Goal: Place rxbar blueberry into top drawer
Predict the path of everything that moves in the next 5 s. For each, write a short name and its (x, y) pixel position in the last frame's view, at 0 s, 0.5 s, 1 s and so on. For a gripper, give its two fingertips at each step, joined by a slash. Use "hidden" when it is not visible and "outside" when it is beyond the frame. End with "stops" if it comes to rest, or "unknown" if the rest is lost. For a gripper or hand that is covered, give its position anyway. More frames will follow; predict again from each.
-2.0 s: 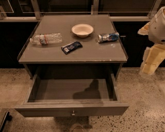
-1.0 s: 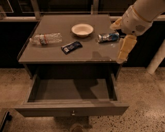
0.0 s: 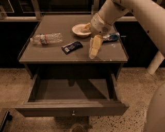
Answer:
robot gripper: (92, 57)/(81, 31) (88, 56)/(77, 30) (89, 56)/(78, 30) (89, 53)/(77, 28) (87, 51)/(76, 27) (83, 51)/(72, 27) (80, 53)/(68, 30) (78, 55)/(66, 34) (77, 56)/(66, 37) (77, 57)/(66, 39) (76, 57)/(66, 40)

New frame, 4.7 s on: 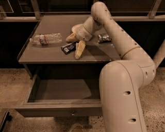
dark blue rxbar blueberry bar: (72, 48) (72, 48) (72, 48) (72, 48) (73, 45) (75, 44) (80, 40) (84, 52) (88, 63) (90, 74) (92, 85)
robot gripper: (77, 57)/(67, 40) (76, 57)/(66, 41) (75, 56)/(66, 42) (73, 53)/(67, 43) (72, 48)/(68, 39) (73, 47)/(69, 38) (77, 44)/(75, 32) (81, 57)/(80, 45) (83, 68)/(84, 57) (86, 78)/(87, 68) (88, 88)/(90, 80)

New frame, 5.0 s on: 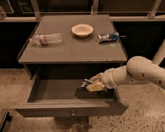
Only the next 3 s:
dark blue rxbar blueberry bar: (92, 85) (95, 88) (99, 90) (99, 90) (98, 90) (100, 93) (101, 96)
robot gripper: (88, 88)/(90, 80) (91, 90)/(94, 83) (95, 93)/(98, 85) (94, 93)/(98, 85) (94, 93)/(98, 85) (93, 97)/(103, 81) (92, 101)/(108, 78)

